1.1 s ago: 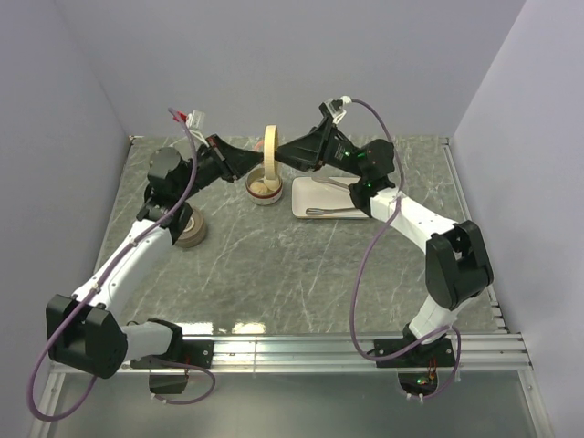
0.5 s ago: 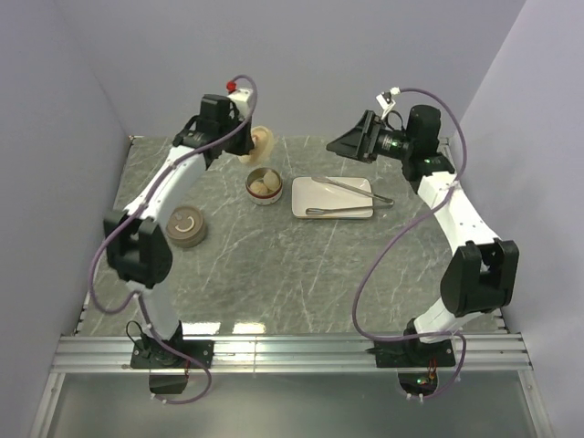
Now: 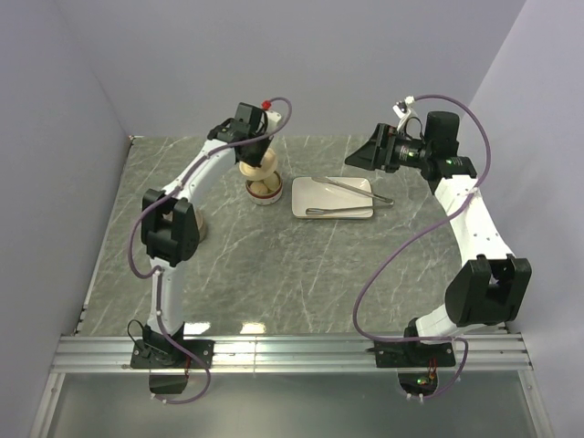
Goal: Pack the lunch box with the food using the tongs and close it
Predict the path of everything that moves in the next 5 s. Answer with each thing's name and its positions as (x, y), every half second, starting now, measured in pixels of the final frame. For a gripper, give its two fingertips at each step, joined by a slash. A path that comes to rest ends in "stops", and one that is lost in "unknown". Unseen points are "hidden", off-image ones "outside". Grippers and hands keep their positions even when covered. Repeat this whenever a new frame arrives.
cream round lid: (258, 164) (265, 179) (264, 180) (262, 190) (258, 204) (250, 223) (243, 238) (237, 234) stops
round lunch box bowl: (264, 187) (264, 187) (264, 187) (262, 194) (259, 208) (251, 226) (244, 241) (238, 237) stops
robot's left gripper: (258, 162)/(258, 162) (265, 174)/(265, 174) (265, 174)/(265, 175) (265, 182)/(265, 182) (259, 199)/(259, 199) (247, 228)/(247, 229) (239, 233)/(239, 233) (231, 227)/(232, 229) (224, 231)/(227, 236) (226, 235)/(230, 242) (233, 223)/(239, 232)

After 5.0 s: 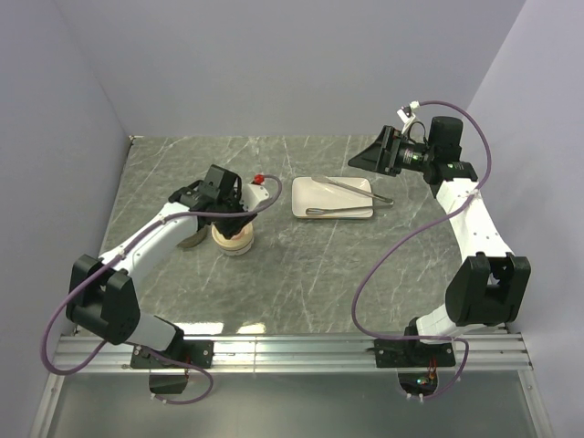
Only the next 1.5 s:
robot's left gripper: (234, 223)/(240, 232) (230, 204)/(253, 224) (220, 191)/(247, 201) (218, 201)/(245, 209)
robot's right gripper: (350, 161)/(362, 165) (355, 181)/(373, 178) (366, 215)/(389, 209) (367, 228)/(390, 222)

